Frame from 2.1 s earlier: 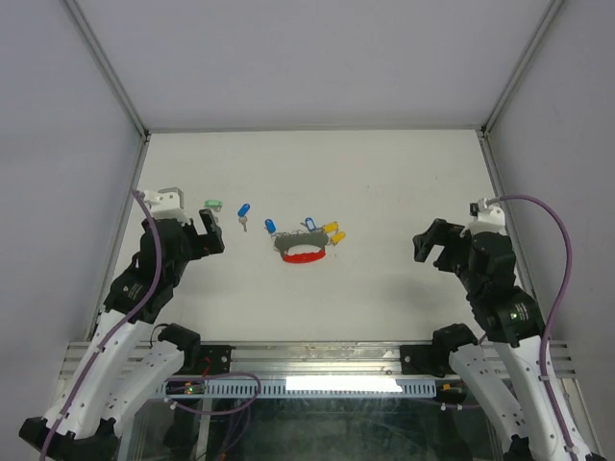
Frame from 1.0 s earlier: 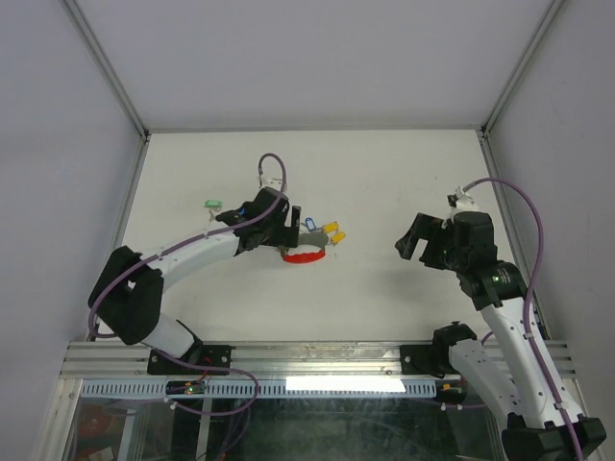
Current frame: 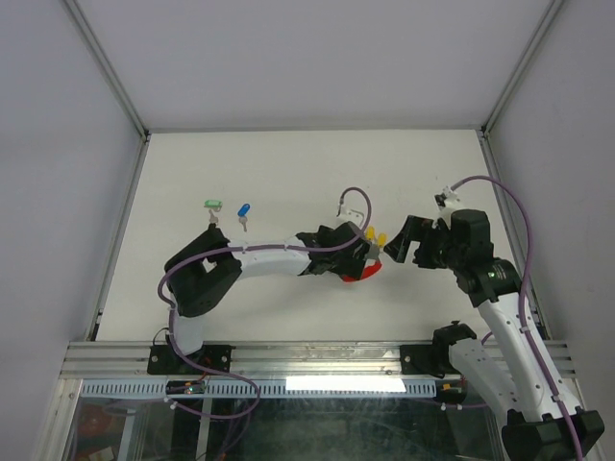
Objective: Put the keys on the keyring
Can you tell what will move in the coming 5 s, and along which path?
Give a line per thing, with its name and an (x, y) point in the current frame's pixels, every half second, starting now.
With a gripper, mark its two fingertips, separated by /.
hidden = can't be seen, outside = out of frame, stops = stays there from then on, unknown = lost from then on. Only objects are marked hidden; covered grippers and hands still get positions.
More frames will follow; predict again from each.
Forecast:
metal keyring with red handle and tagged keys: (356, 259) (365, 262) (365, 262) (364, 261) (355, 254) (346, 248) (357, 237) stops
robot's left gripper: (329, 259)/(358, 269) (302, 224)/(334, 231) (250, 218)/(285, 226) (247, 224)/(281, 233) stops
robot's right gripper: (386, 248)/(414, 251) (384, 252)/(404, 258) (372, 272)/(392, 282) (366, 268)/(382, 277) (367, 272)/(374, 274) (343, 265)/(351, 263) (367, 239)/(378, 238) (353, 234)/(377, 234) (340, 236)/(363, 238) stops

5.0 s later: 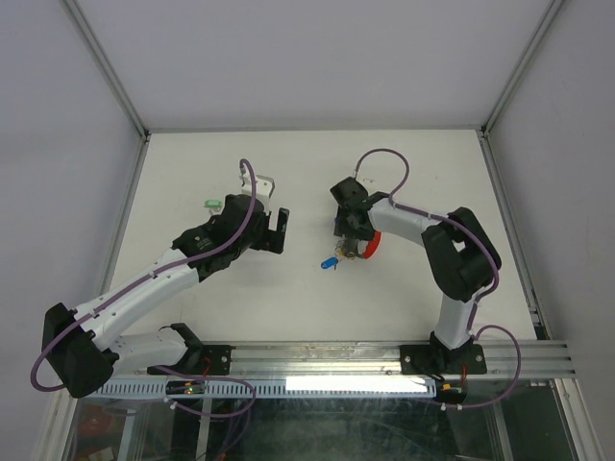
metal keyring with red handle and tagged keys: (358, 239) (358, 239) (359, 242) (356, 241) (354, 228) (357, 216) (362, 207) (361, 200) (360, 202) stops
robot's left gripper: (249, 225)/(284, 235) (249, 225)/(284, 235) (249, 225)/(284, 235) (252, 224)/(286, 233) (258, 222)/(291, 232) (286, 225)/(313, 244) (307, 219)/(326, 244) (324, 227)/(329, 251) (339, 232)/(341, 252) (349, 236)/(348, 256) (350, 233)/(349, 257)
robot's right gripper: (343, 235)/(361, 237) (347, 237)/(360, 239) (348, 237)/(360, 239) (347, 239)/(356, 240) (344, 227)/(352, 228) (350, 214)/(357, 216) (358, 204)/(363, 205) (356, 198)/(358, 197) (358, 196)/(359, 194) (361, 199)/(362, 196) (363, 200)/(363, 197)

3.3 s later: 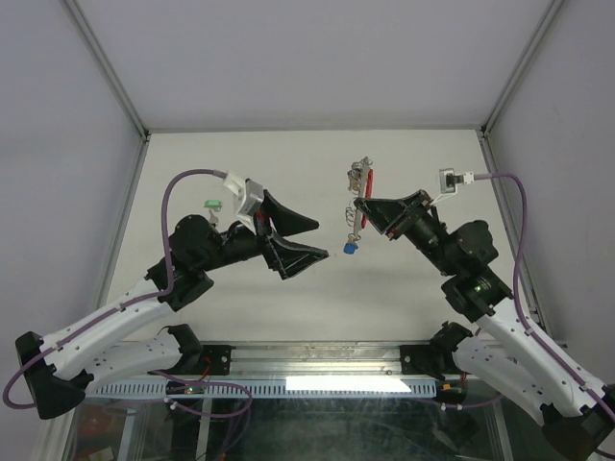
metal keyring with red handle and tagged keys: (361, 200) (360, 202) (359, 203) (358, 205) (358, 207) (357, 209) (356, 210) (355, 212) (354, 214) stops
robot's left gripper: (320, 225)/(328, 251) (334, 233)/(337, 254) (345, 235)/(344, 254) (350, 236)/(349, 256) (352, 228)/(352, 254) (354, 227)/(353, 253) (355, 228)/(354, 251) (357, 228)/(357, 248) (357, 226)/(357, 240) (358, 226)/(359, 235) (359, 228)/(359, 230)

